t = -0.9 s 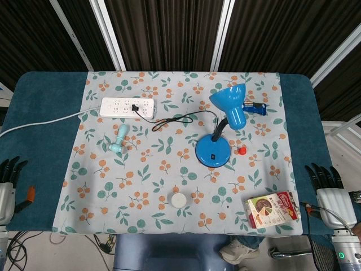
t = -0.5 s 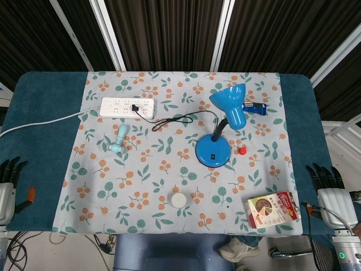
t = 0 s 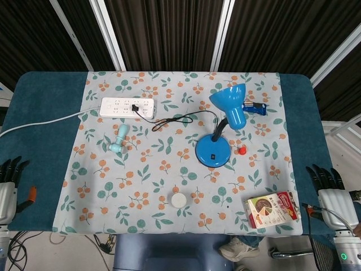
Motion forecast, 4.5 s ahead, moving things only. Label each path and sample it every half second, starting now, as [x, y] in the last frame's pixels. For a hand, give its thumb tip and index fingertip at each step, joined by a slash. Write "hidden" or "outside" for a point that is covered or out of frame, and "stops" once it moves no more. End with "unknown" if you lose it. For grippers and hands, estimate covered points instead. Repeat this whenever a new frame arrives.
right robot hand: [307, 206]/[306, 167] [294, 204]/[289, 166] [257, 188]/[249, 158] [233, 183]/[224, 156] [226, 182]/[216, 157] [223, 182]/[213, 157] [222, 182]/[212, 156] [222, 181]/[212, 156] [238, 177]/[230, 147] [279, 187]/[276, 151]

